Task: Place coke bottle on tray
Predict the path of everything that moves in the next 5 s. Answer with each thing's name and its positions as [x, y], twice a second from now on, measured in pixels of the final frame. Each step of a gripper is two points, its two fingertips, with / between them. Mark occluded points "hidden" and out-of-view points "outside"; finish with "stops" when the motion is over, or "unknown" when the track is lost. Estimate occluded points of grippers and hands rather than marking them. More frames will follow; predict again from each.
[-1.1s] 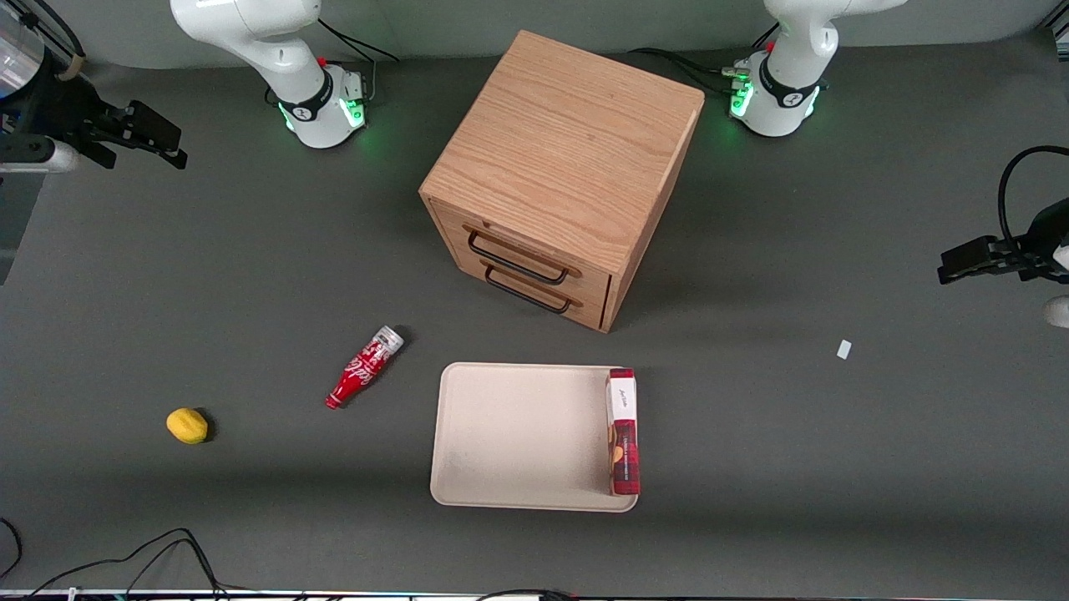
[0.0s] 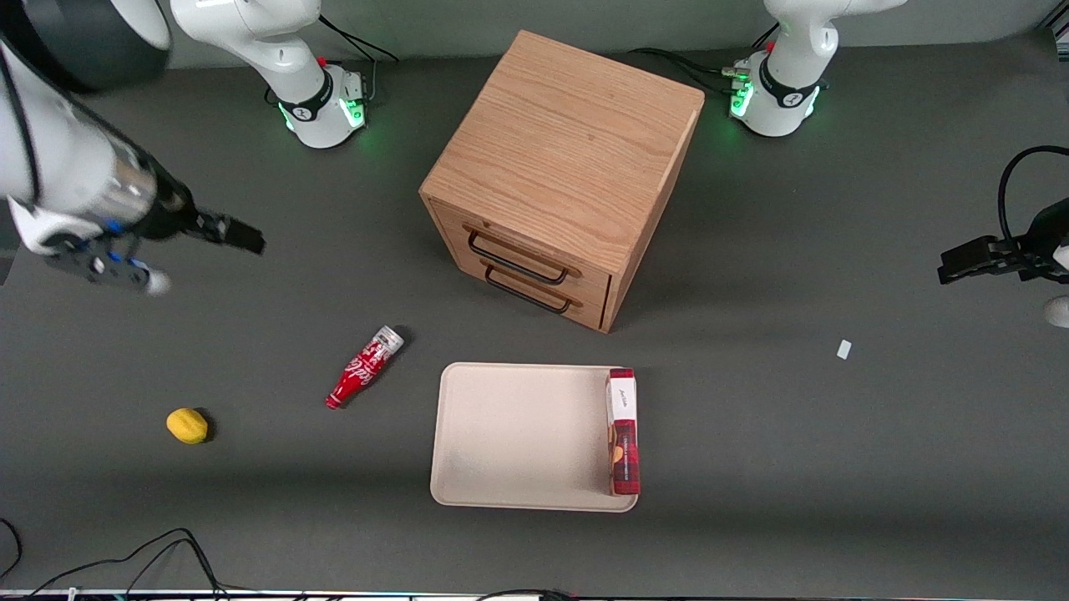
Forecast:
red coke bottle: [366, 366] [366, 366] [366, 366] [366, 367] [382, 377] [416, 397] [450, 418] [460, 430] [481, 434] [496, 437] [508, 439]
gripper: [206, 233]/[261, 248] [307, 325]/[345, 352] [349, 350]/[380, 377] [363, 361]/[383, 376] [348, 356]/[369, 370] [357, 341]/[386, 352] [445, 411]/[470, 416] [452, 425]/[477, 429] [442, 424]/[483, 430] [440, 425]/[481, 430] [408, 427]/[455, 431]

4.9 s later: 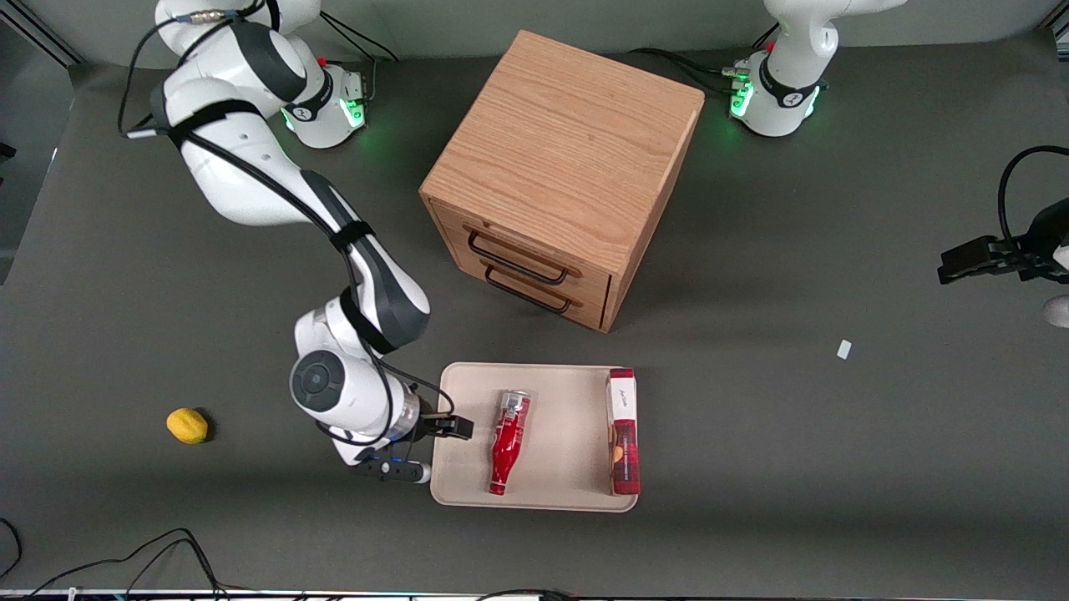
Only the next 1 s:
gripper: [421, 431]/[466, 435] [297, 352]/[357, 358] [116, 198]/[186, 208]

